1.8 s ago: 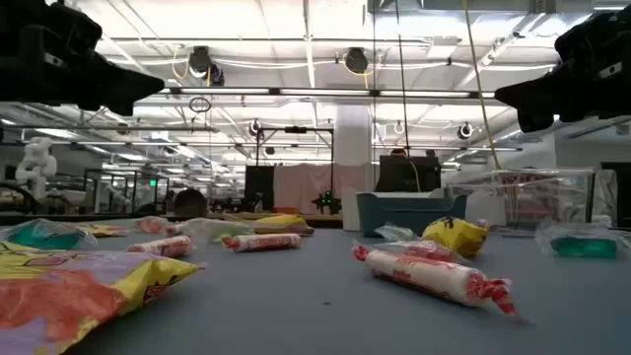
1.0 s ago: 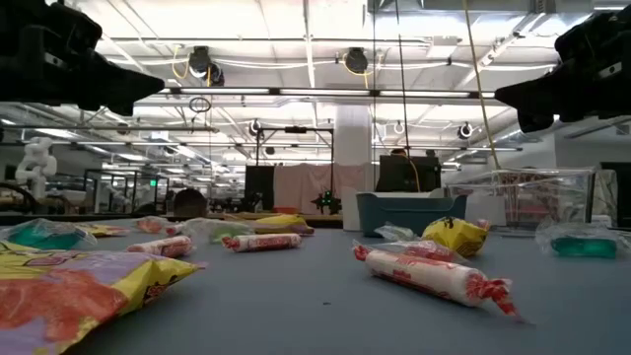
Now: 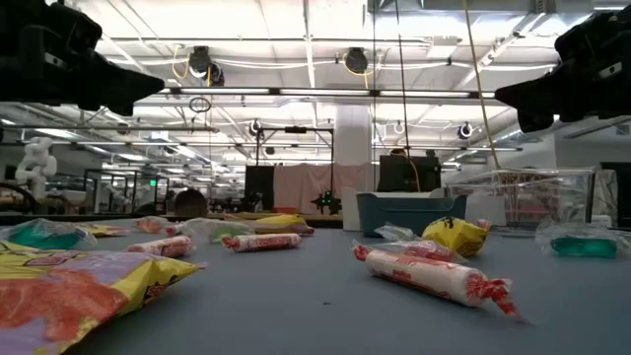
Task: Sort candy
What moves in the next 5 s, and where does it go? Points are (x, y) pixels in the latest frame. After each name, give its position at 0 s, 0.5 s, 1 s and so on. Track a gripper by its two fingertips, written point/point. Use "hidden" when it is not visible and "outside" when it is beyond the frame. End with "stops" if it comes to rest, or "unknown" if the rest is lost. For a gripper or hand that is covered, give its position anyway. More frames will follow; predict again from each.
robot's left gripper: (162, 87)/(161, 86) (162, 87)/(161, 86) (162, 87)/(161, 86) (162, 87)/(161, 86) (162, 87)/(161, 86) (162, 87)/(161, 86) (162, 87)/(161, 86) (162, 85)/(161, 84) (162, 84)/(161, 83) (156, 11)/(155, 9) outside
robot's right gripper: (497, 96)/(497, 96) (497, 96)/(497, 96) (497, 96)/(497, 96) (497, 96)/(497, 96) (497, 96)/(497, 96) (499, 73)/(499, 73) outside outside (452, 24)/(452, 24) (452, 83)/(452, 83) (495, 127)/(495, 127)

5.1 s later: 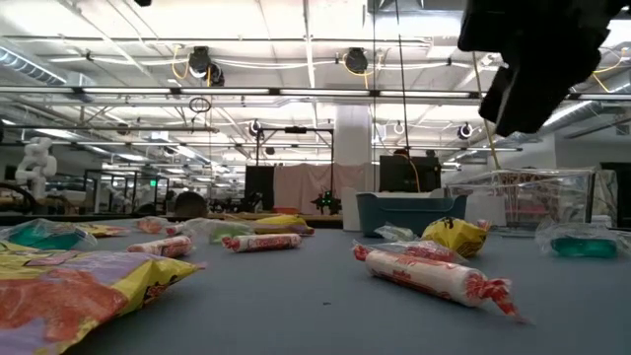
yellow candy packet: (455, 238) (455, 238) (455, 238) (455, 238) (455, 238) (455, 238) (455, 238) (457, 238) (460, 237) (409, 147) (372, 62)
robot's left gripper: outside (193, 34)/(191, 32) (199, 71)/(197, 69) (205, 81)/(204, 80) (218, 88)/(217, 88) (222, 87)/(221, 87) (229, 75)/(229, 75) (236, 97)/(235, 96) (246, 112)/(245, 111) (246, 105)/(245, 104) (253, 87)/(252, 86)
robot's right gripper: (504, 135)/(504, 135) (498, 168)/(498, 168) (461, 170)/(461, 170) (446, 163)/(450, 175) (473, 166)/(442, 170) (495, 173)/(463, 174) (505, 210)/(471, 203) (506, 264)/(471, 245) (483, 253)/(475, 248) (439, 183)/(439, 183) (375, 26)/(375, 26)

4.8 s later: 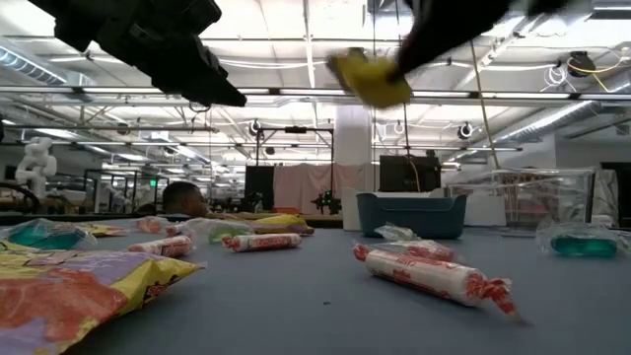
yellow candy packet: (371, 80) (375, 36) (379, 1) hidden hidden hidden hidden hidden hidden hidden (392, 74)
robot's left gripper: (245, 101)/(244, 100) (259, 75)/(258, 74) (251, 91)/(250, 90) (238, 94)/(236, 93) (227, 80)/(225, 79) (227, 79)/(225, 78) (227, 80)/(225, 78) (226, 80)/(224, 78) (221, 74)/(219, 73) stops
robot's right gripper: (386, 75)/(386, 75) outside outside outside outside outside outside outside outside outside (394, 76)/(394, 76)

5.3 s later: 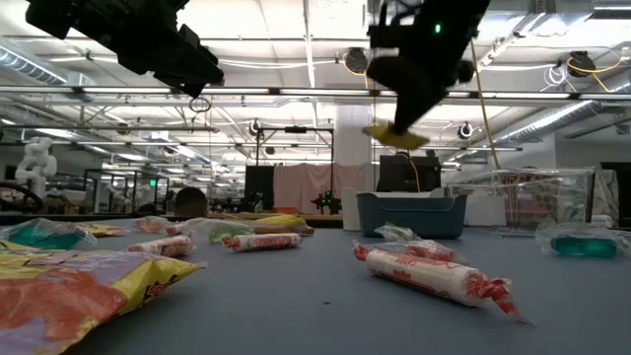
yellow candy packet: (396, 137) (400, 183) hidden hidden hidden hidden hidden hidden hidden hidden hidden
yellow Sour Patch Kids packet: (280, 225) (280, 225) (280, 225) (280, 225) (280, 225) (280, 225) (286, 225) (281, 203) (276, 180) (274, 171) (278, 167)
robot's left gripper: (219, 77)/(217, 75) (217, 79)/(215, 78) (215, 83)/(213, 81) (211, 90)/(209, 88) (233, 135)/(230, 135) (263, 207)/(262, 216) (267, 226)/(266, 232) (268, 210)/(268, 210) (249, 172)/(249, 172) (245, 171)/(245, 171) (252, 163)/(251, 163)
robot's right gripper: (399, 136)/(399, 136) (401, 182)/(401, 182) (406, 194)/(409, 193) (387, 141)/(397, 144) (391, 50)/(397, 65) (396, 68)/(401, 82) (373, 40)/(382, 59) (347, 87)/(361, 95) (284, 133)/(307, 124) (274, 159)/(292, 148) (275, 159)/(286, 156)

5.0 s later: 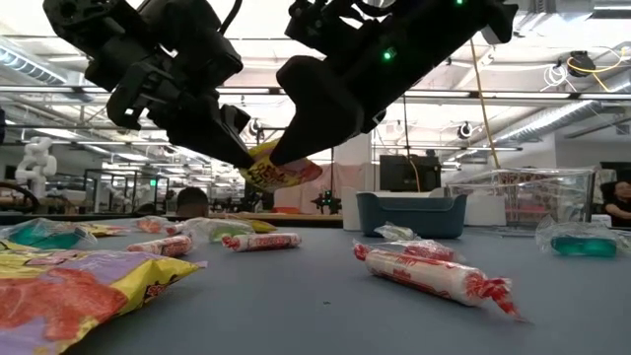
yellow Sour Patch Kids packet: (278, 167) (279, 166) (287, 102) (307, 79) (316, 83) (311, 93) (309, 99) (306, 99) (329, 117) (372, 146) (414, 180)
robot's left gripper: (252, 163)/(251, 163) (257, 165)/(250, 162) (224, 167)/(216, 163) (205, 158)/(193, 152) stops
robot's right gripper: (275, 159)/(286, 156) (278, 158)/(283, 156) (291, 103)/(293, 103) (326, 75)/(326, 74) (322, 73)/(322, 73) (316, 85)/(319, 87) (313, 86)/(316, 88) (311, 90)/(313, 91) (311, 97)/(313, 97) (379, 139)/(380, 137) (415, 177)/(417, 175)

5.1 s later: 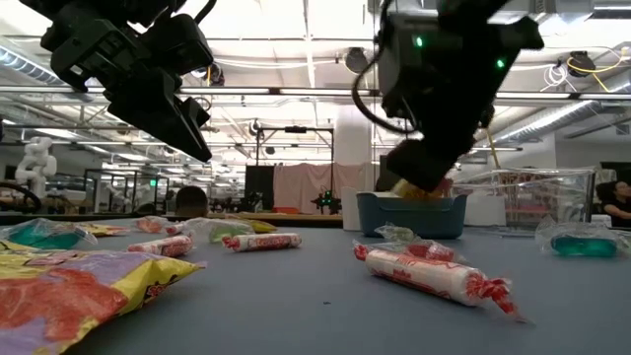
yellow Sour Patch Kids packet: (421, 190) (428, 211) stops
yellow candy packet: (95, 231) (95, 231) (95, 231) (95, 231) (95, 231) (97, 228) (100, 227) (96, 225) (93, 230) (91, 229) (99, 211)
robot's left gripper: (207, 159)/(197, 153) (207, 158)/(197, 153) (179, 165)/(165, 158) (107, 207)/(93, 205) (73, 217)/(59, 221) (70, 231)/(55, 238) (69, 234)/(67, 234) (72, 217)/(68, 218) (71, 234)/(38, 244) (43, 244)/(41, 245) (80, 171)/(79, 171)
robot's right gripper: (422, 184)/(424, 182) (428, 198)/(439, 189) (403, 125)/(422, 126) (377, 54)/(389, 68) (370, 48)/(383, 63) (370, 48)/(383, 63) (370, 48)/(383, 63) (370, 48)/(383, 63) (370, 48)/(383, 63) (370, 47)/(383, 63) (291, 76)/(314, 85)

